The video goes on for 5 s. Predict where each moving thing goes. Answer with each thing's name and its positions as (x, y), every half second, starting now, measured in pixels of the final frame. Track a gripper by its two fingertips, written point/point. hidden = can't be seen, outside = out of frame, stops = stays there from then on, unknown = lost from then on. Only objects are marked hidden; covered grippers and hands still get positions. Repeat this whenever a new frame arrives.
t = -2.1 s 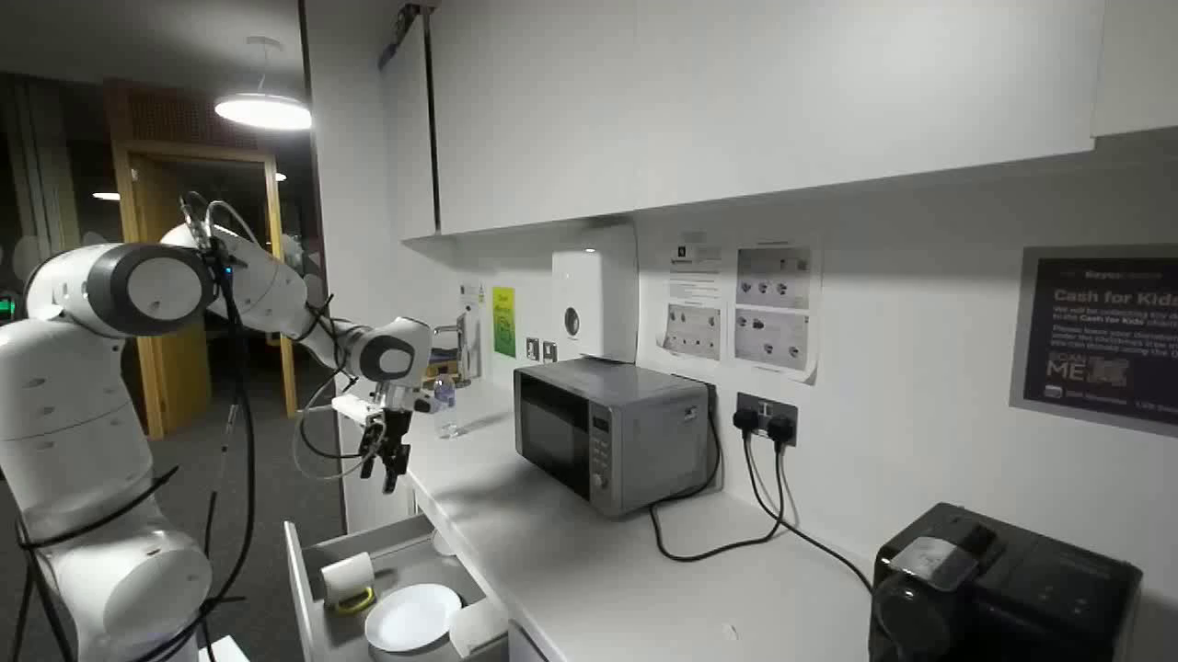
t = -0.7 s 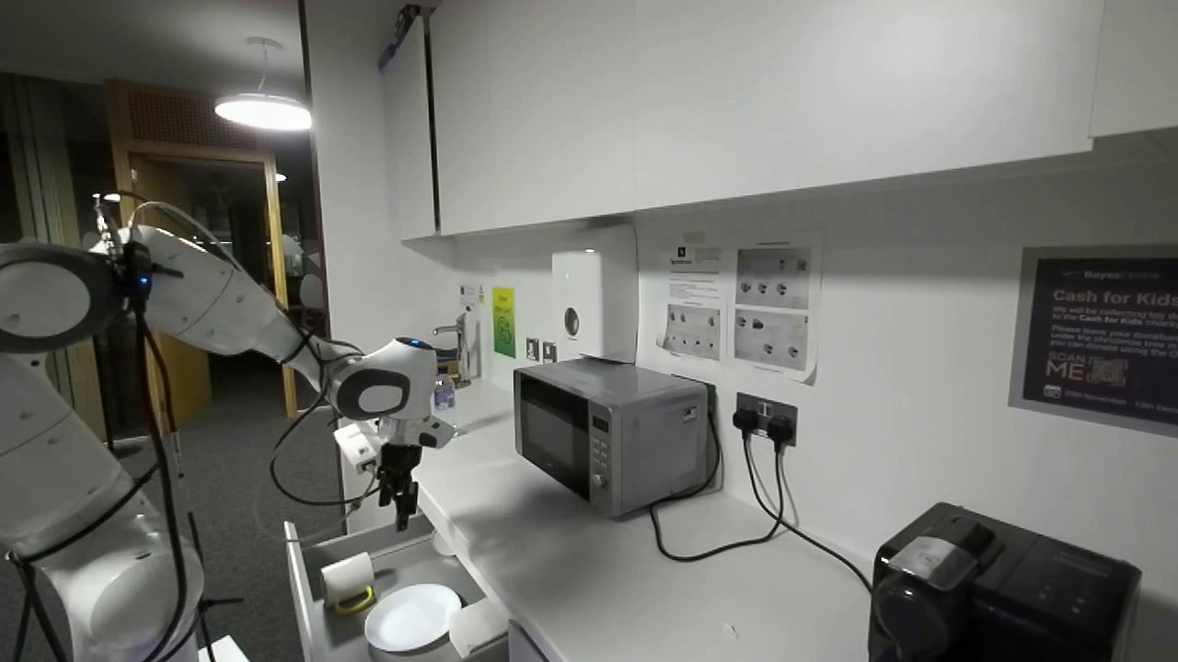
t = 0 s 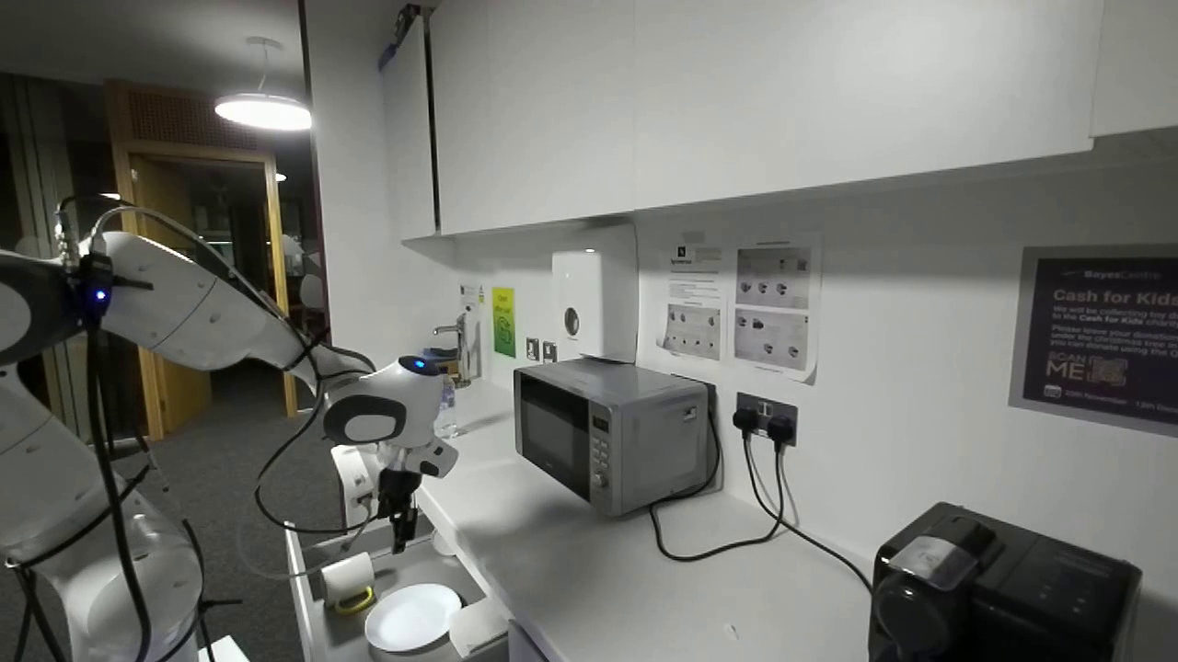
gripper: (398, 552)/(384, 520) (398, 561)/(385, 528) (411, 598)/(402, 558) (406, 624)/(398, 579) (399, 653)/(388, 608) (405, 654)/(394, 611) (408, 653)/(397, 610) (416, 647)/(406, 602) (414, 654)/(404, 608) outside/(406, 617) outside/(407, 618)

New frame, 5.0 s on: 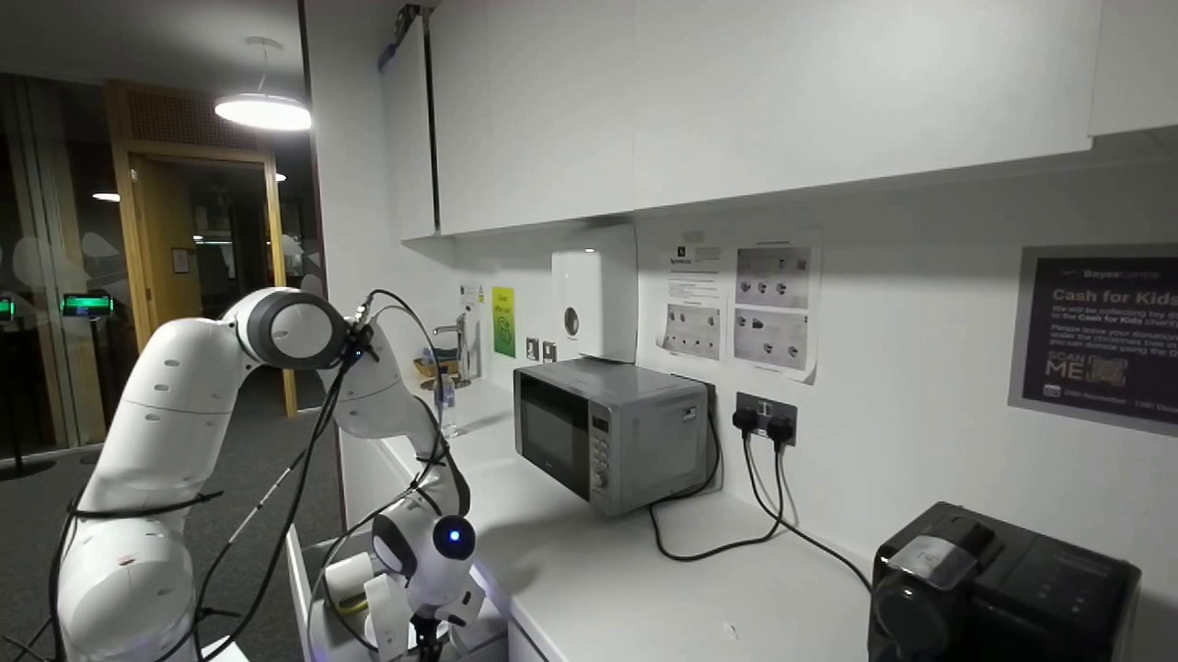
white plate: (412, 618) (412, 618) (409, 619) (399, 617) (391, 610) (383, 604) (378, 592) (375, 580) (379, 571) (385, 562) (390, 555)
gripper: outside/(407, 618) (421, 659)/(407, 616) (416, 653)/(408, 627) (410, 641)/(408, 637) (405, 631)/(403, 628) (399, 613)/(399, 612) (393, 607)/(392, 606) (391, 598)/(390, 597) (397, 584)/(397, 583) (402, 570)/(401, 569) (408, 554)/(407, 554)

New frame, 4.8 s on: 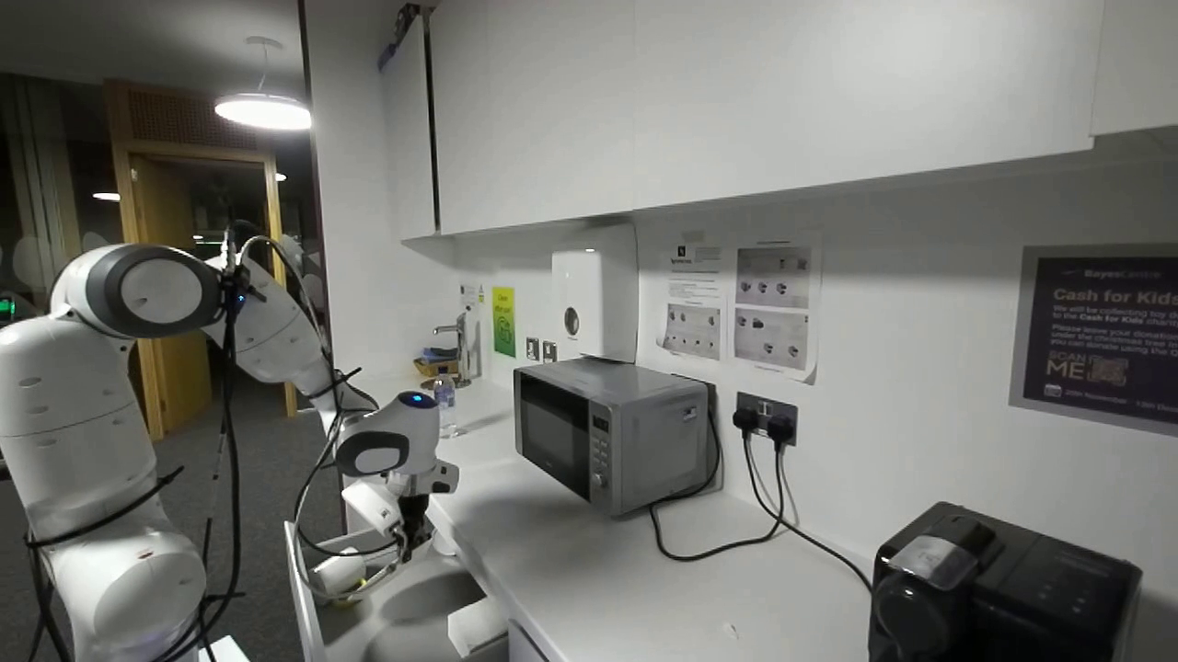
white plate: (388, 557) (393, 551) (394, 543) (394, 535) (393, 523) (406, 506) (428, 501) (448, 500) (467, 503) (477, 505) (487, 508)
gripper: (405, 561)/(404, 561) (411, 544)/(410, 544) (406, 538)/(405, 537) (407, 528)/(405, 527) (401, 514)/(400, 513) (411, 494)/(410, 494) (430, 489)/(429, 488) (446, 497)/(445, 496) (461, 498)/(460, 497) (475, 502)/(475, 501) (478, 506)/(478, 505)

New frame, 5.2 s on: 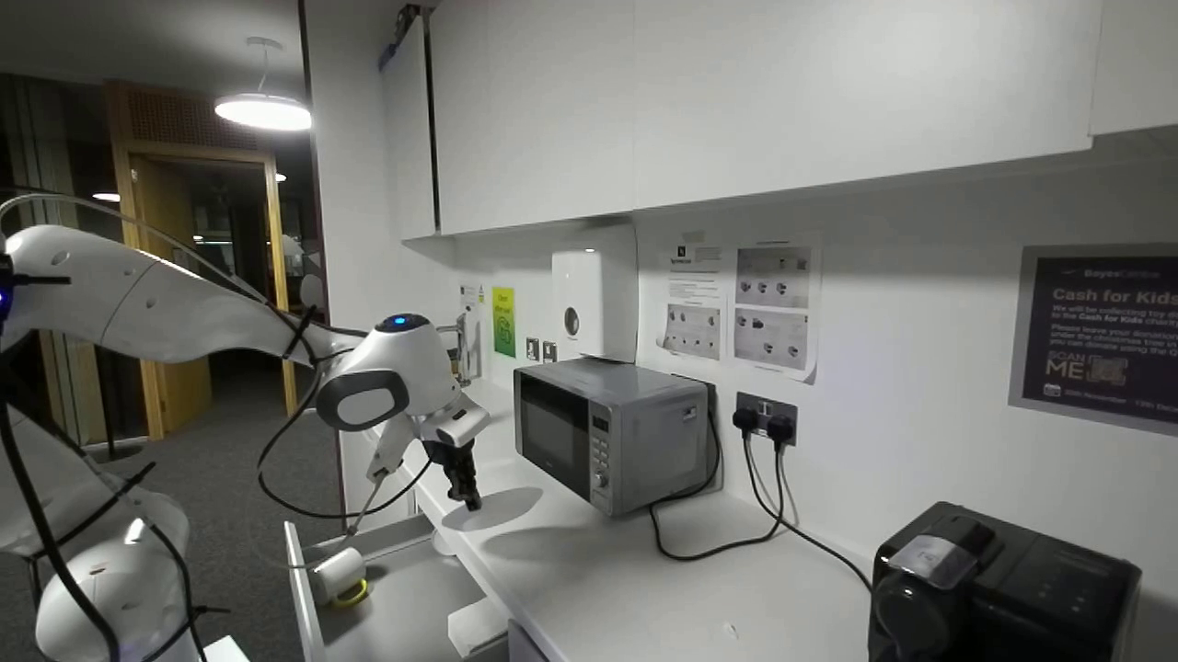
white plate: (491, 509) (491, 509) (491, 511) (507, 513) (535, 517) (564, 525) (585, 531) (596, 533) (602, 534) (600, 539) (592, 547)
gripper: (477, 508)/(477, 507) (477, 508)/(477, 507) (477, 510)/(477, 509) (489, 512)/(490, 510) (511, 519)/(512, 518) (534, 530)/(534, 528) (546, 542)/(547, 540) (552, 544)/(554, 542) (555, 542)/(556, 540) (554, 550)/(555, 548) (546, 559)/(547, 557)

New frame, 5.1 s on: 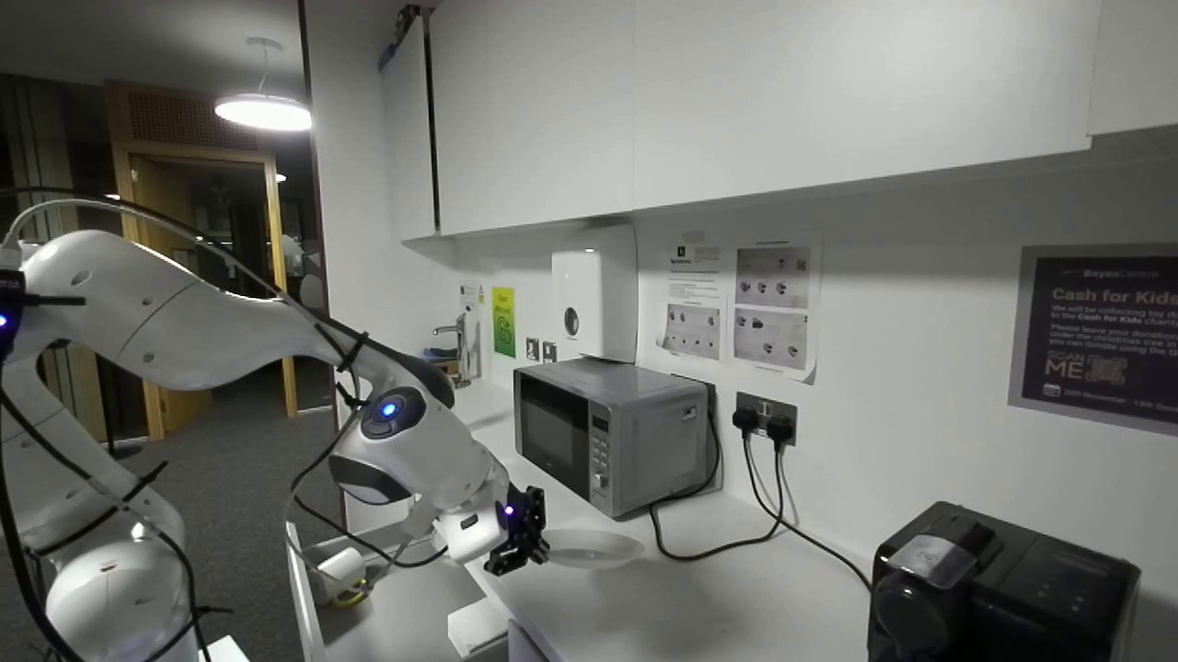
white plate: (591, 548) (585, 556) (586, 563) (589, 567) (590, 569) (592, 571) (594, 573) (596, 575) stops
gripper: (545, 559)/(546, 557) (541, 569)/(542, 567) (544, 579)/(545, 577) (549, 585)/(550, 583) (553, 594)/(554, 592) (555, 597)/(555, 594) (555, 591)/(556, 589) (562, 591)/(563, 588) (571, 593)/(572, 590) (561, 623)/(576, 588) (563, 625)/(584, 569)

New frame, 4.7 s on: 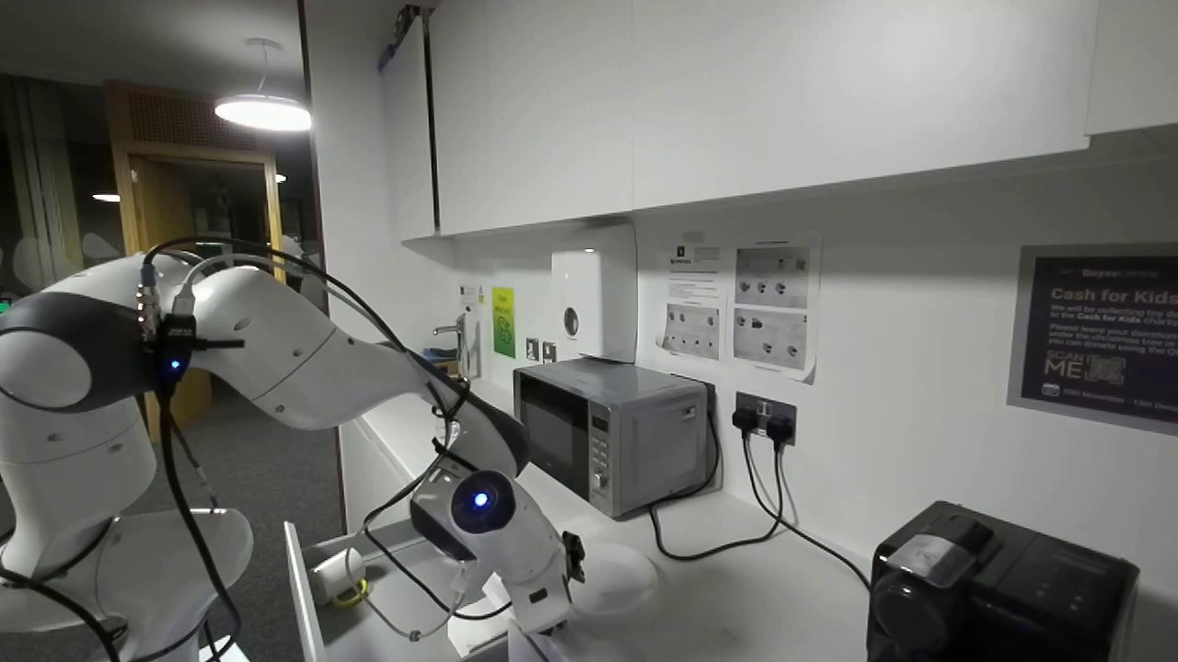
gripper: (562, 624)/(579, 584) (565, 622)/(586, 566) (568, 623)/(587, 566) (566, 614)/(583, 561) (577, 595)/(584, 546) (581, 568)/(579, 526) (569, 531)/(562, 494) (552, 520)/(543, 485) (551, 517)/(535, 488) (565, 506)/(541, 484) (568, 501)/(543, 484)

